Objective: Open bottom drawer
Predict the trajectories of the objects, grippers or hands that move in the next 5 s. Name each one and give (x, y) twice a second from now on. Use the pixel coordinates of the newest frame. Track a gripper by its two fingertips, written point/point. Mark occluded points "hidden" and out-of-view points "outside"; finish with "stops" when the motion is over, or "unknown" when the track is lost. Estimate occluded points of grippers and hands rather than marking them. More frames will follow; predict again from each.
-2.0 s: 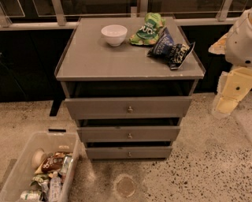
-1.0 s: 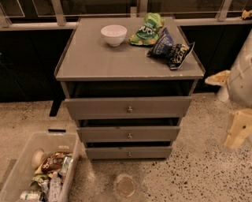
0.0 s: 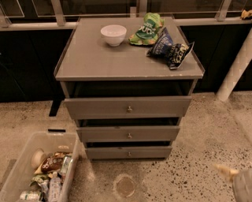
robot gripper: (214, 166)/(236, 200) outside outside outside outside (163, 196)/(172, 200) (160, 190)/(169, 200) (155, 171)/(164, 200) (151, 157)/(160, 197) (150, 155)/(158, 194) (152, 168)/(157, 199)

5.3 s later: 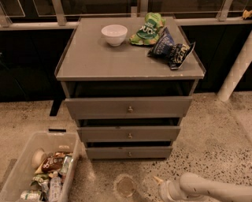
robot gripper: (153, 176)/(157, 200) (151, 178)/(150, 200) (150, 178)/(147, 200) (150, 163)/(145, 194) (149, 154)/(143, 186) (148, 148)/(141, 179) (148, 142)/(137, 166) (147, 141)/(137, 166) (146, 141)/(135, 163) (145, 141)/(135, 160) (144, 141)/(135, 156)

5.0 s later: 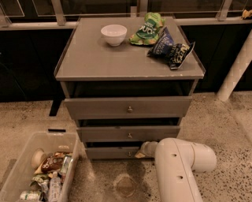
robot gripper: (144, 141)/(135, 156) (144, 142)/(135, 156) (144, 142)/(135, 155) (143, 142)/(135, 156) (143, 142)/(135, 156) (142, 142)/(136, 157) (142, 143)/(136, 158) (142, 144)/(136, 159) (142, 144)/(136, 160) (142, 146)/(136, 162) (142, 147)/(136, 163)

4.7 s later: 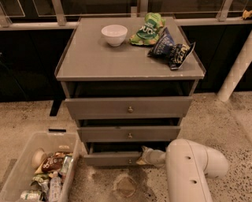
gray drawer with knob: (129, 154) (129, 154) (129, 155) (129, 155) (129, 155) (129, 156) (129, 156) (129, 157) (129, 158) stops
robot gripper: (142, 146)/(136, 163) (142, 147)/(136, 164) (142, 149)/(136, 165) (142, 149)/(136, 165) (142, 149)/(136, 166) (142, 150)/(136, 166) (143, 151)/(136, 168) (143, 152)/(137, 169) (143, 153)/(137, 170) (143, 154)/(137, 171) (143, 155)/(137, 172)

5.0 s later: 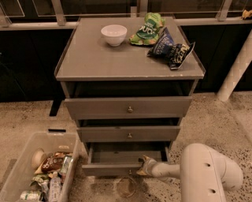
gray drawer with knob: (129, 159) (129, 160) (129, 161) (129, 161) (130, 162) (130, 162) (130, 163) (130, 164) (130, 164) stops
robot gripper: (143, 155)/(137, 172) (143, 157)/(137, 175) (143, 159)/(137, 177) (143, 159)/(137, 178) (144, 161)/(137, 179) (144, 162)/(137, 180) (144, 164)/(137, 182) (144, 165)/(137, 183) (144, 165)/(137, 184) (144, 167)/(137, 186) (144, 169)/(137, 187)

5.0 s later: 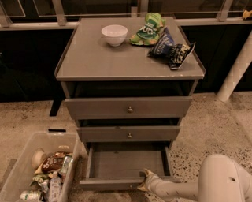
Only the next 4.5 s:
gray drawer with knob: (130, 166) (130, 167) (130, 168) (130, 169) (130, 169) (130, 170) stops
robot gripper: (144, 169)/(137, 187) (145, 170)/(138, 189) (145, 172)/(138, 191) (145, 173)/(138, 193) (145, 174)/(138, 194) (145, 175)/(138, 195) (146, 176)/(138, 196) stops

